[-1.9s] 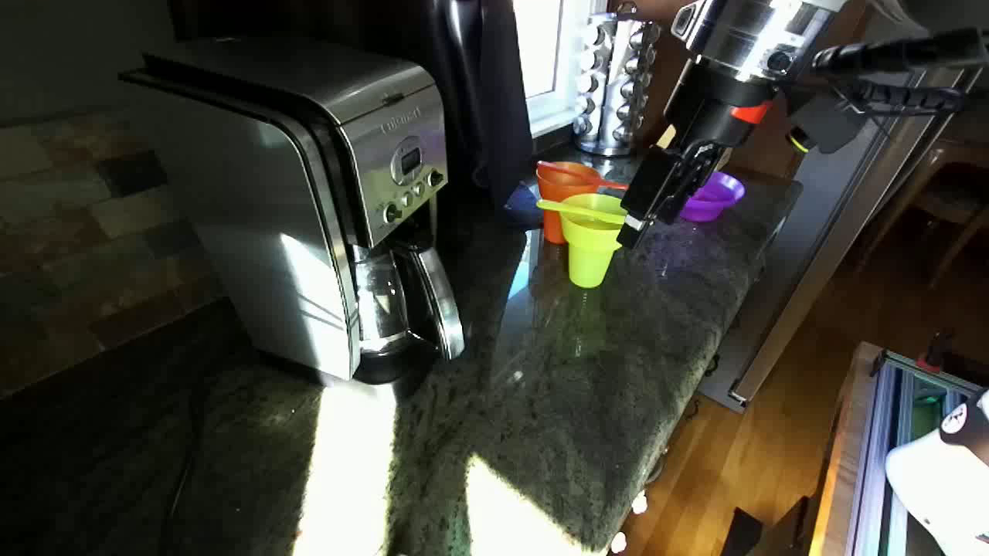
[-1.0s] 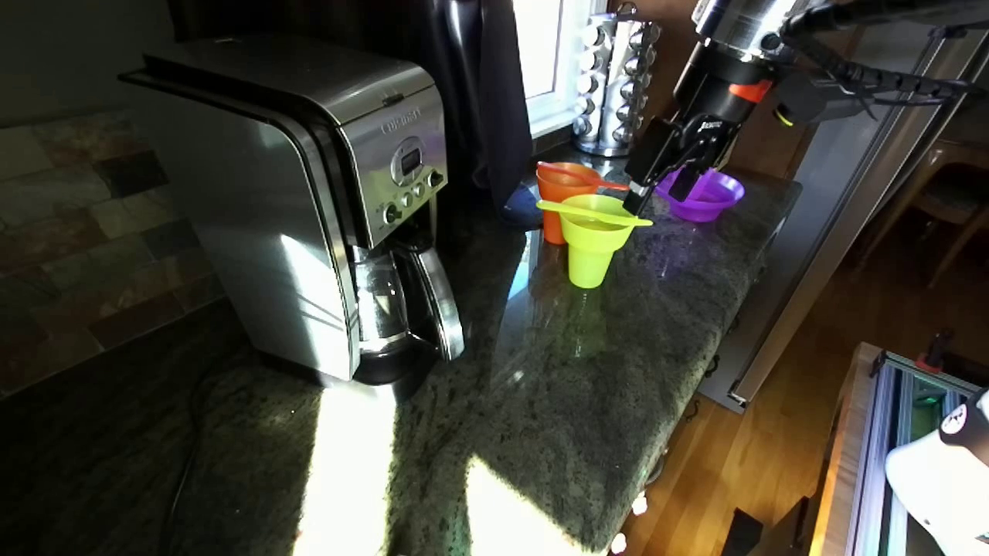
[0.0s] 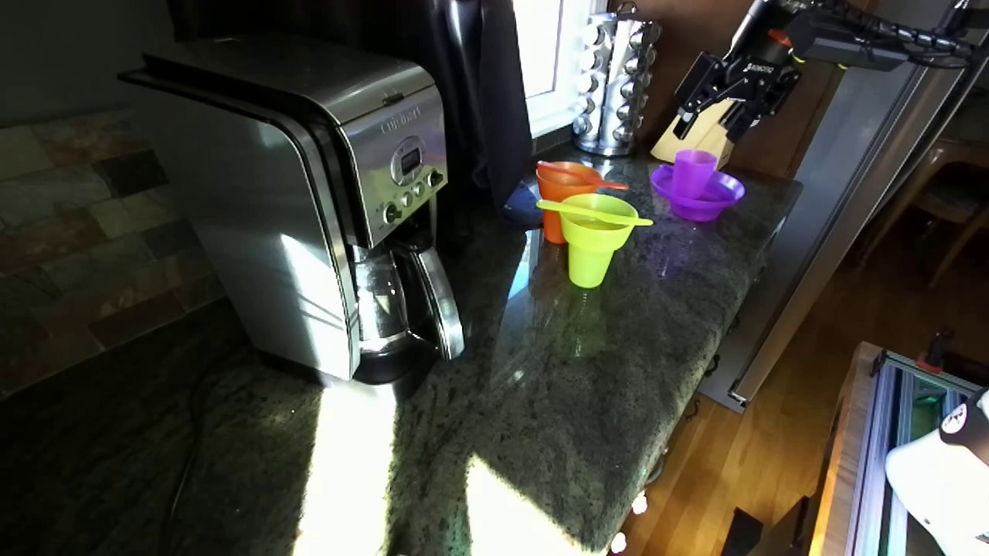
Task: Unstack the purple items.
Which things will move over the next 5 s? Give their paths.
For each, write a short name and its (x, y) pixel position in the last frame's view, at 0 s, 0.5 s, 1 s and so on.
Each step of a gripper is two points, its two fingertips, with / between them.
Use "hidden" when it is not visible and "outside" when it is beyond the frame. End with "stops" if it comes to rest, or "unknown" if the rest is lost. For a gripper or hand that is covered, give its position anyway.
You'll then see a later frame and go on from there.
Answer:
purple cup: (692, 175) (692, 175) (692, 175) (692, 175) (692, 175) (692, 175) (692, 175) (692, 175) (692, 175) (688, 172) (685, 156)
gripper: (729, 139)/(680, 137) (732, 136)/(682, 132) (754, 119)/(704, 115) (743, 114)/(707, 120) (744, 120)/(715, 130) (743, 128)/(715, 139) (740, 137)/(712, 148) (732, 144)/(703, 154) (716, 155)/(697, 162) (703, 160)/(701, 161) (699, 145)/(698, 145)

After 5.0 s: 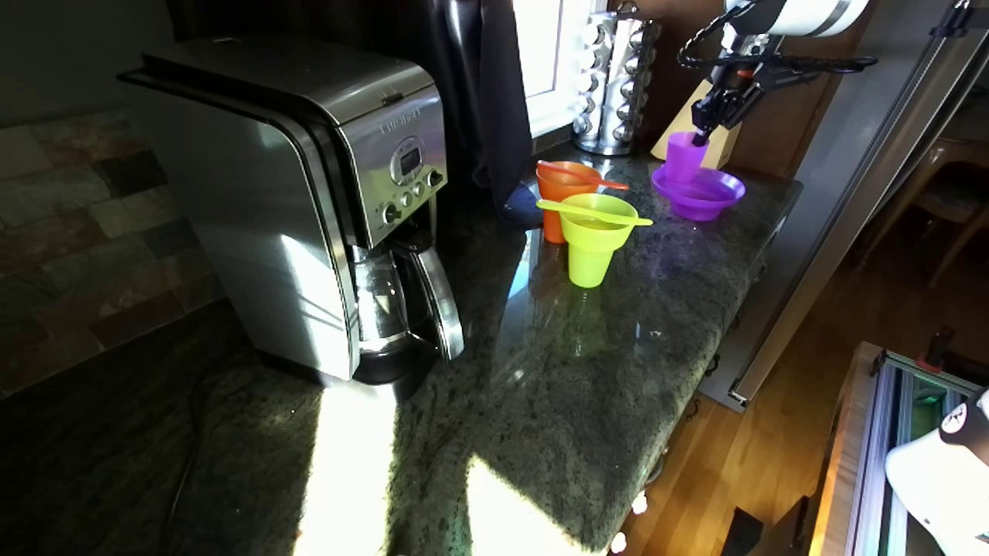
purple cup: (685, 156) (677, 136) (649, 133) (629, 143) (615, 151) (602, 158) (590, 170) (586, 175) stops
gripper: (699, 145)/(698, 145) (695, 125)/(693, 125) (667, 120)/(665, 121) (643, 135)/(642, 135) (642, 134)/(640, 134) (621, 146)/(620, 146) (605, 161)/(604, 161) (601, 165)/(599, 165) (607, 160)/(591, 161) (637, 142)/(604, 143) (694, 133)/(659, 139)

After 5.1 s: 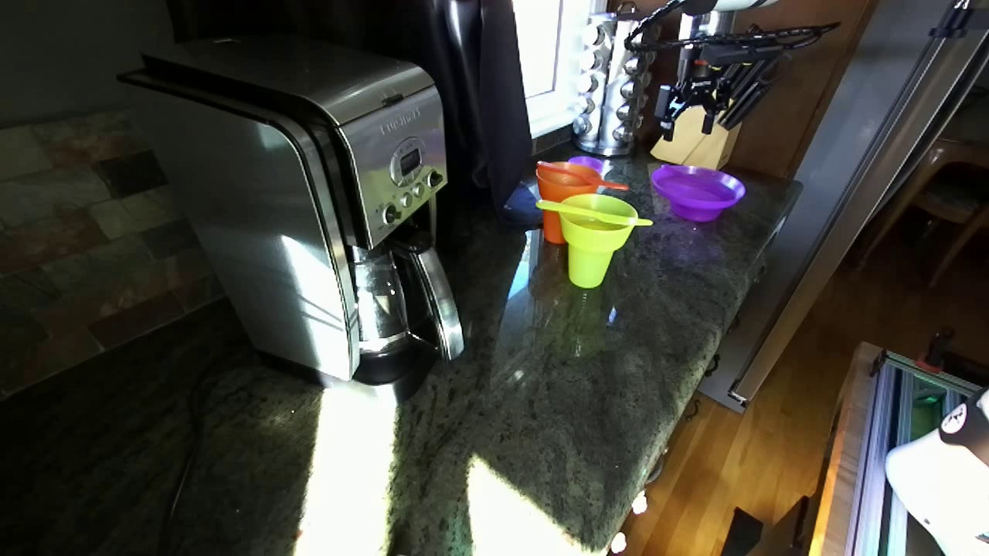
purple plastic utensil: (697, 181) (697, 181) (697, 181) (697, 181) (697, 181) (697, 181) (697, 181) (697, 181) (697, 181) (698, 174) (686, 147)
gripper: (706, 133)/(671, 140) (721, 148)/(689, 158) (718, 160)/(691, 171) (708, 170)/(683, 179) (704, 174)/(682, 181) (705, 175)/(686, 181) (702, 176)/(686, 182) (699, 179)/(684, 183) (693, 183)/(689, 184) (695, 177)/(691, 178) (684, 150)/(680, 151)

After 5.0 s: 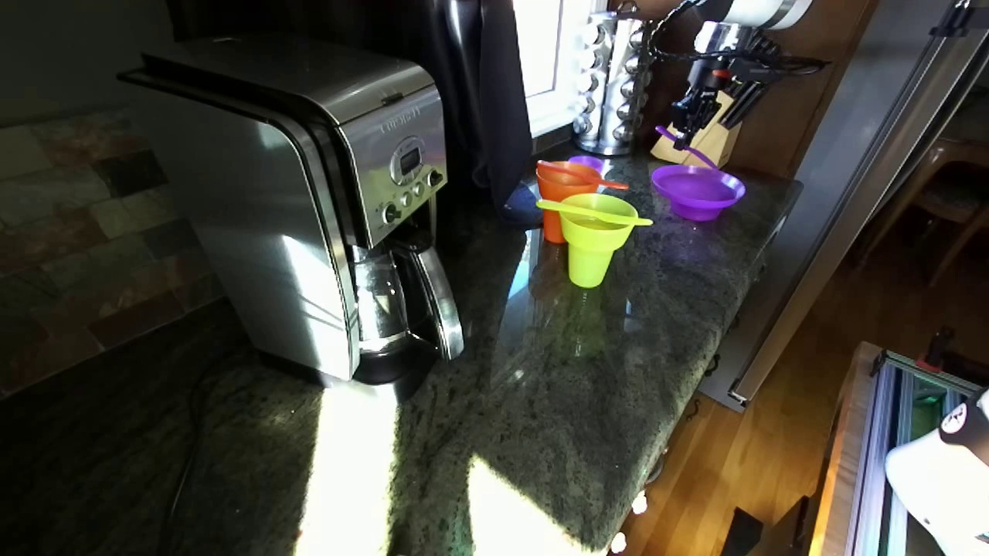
purple plastic utensil: (686, 147) (657, 122) (652, 119) (634, 118) (624, 125) (614, 132) (604, 141) (595, 153) (595, 158) hidden hidden
gripper: (684, 150)/(680, 151) (656, 124)/(652, 124) (651, 120)/(647, 122) (630, 119)/(628, 121) (622, 127)/(622, 130) (617, 130)/(617, 133) (600, 143)/(600, 146) (592, 154)/(593, 157) (594, 161)/(594, 164) (594, 147)/(595, 157) (608, 122)/(607, 136)

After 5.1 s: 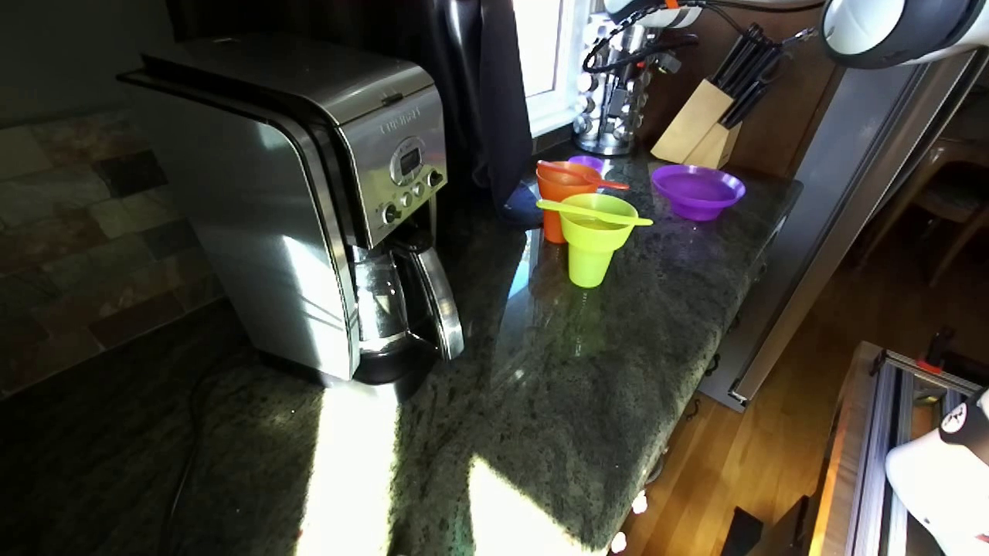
purple plate: (697, 187) (697, 187) (697, 187) (697, 187) (697, 187) (697, 187) (697, 187) (697, 187) (688, 186) (672, 184) (666, 185)
gripper: (610, 120)/(609, 133) (631, 113)/(626, 124) (660, 120)/(652, 131) (689, 133)/(683, 144) (698, 139)/(699, 151) (696, 148)/(698, 161) (690, 155)/(691, 167) (682, 158)/(681, 170) (674, 167)/(673, 174) (668, 168)/(668, 169) (667, 164)/(667, 164)

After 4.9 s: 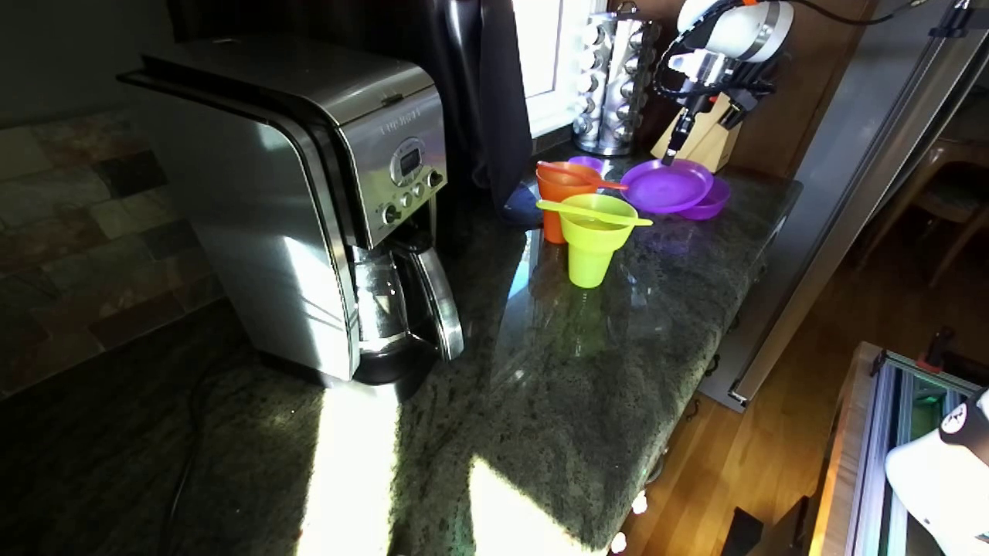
purple plate: (666, 185) (664, 185) (661, 185) (650, 192) (647, 204) (647, 210) (648, 216) (650, 223) stops
gripper: (667, 164)/(667, 165) (668, 161)/(668, 161) (659, 161)/(659, 161) (643, 169)/(643, 169) (638, 180)/(639, 180) (636, 186)/(636, 186) (632, 192)/(633, 193) (629, 189)/(637, 194) (643, 173)/(660, 183) (658, 161)/(675, 175) (662, 168)/(679, 183)

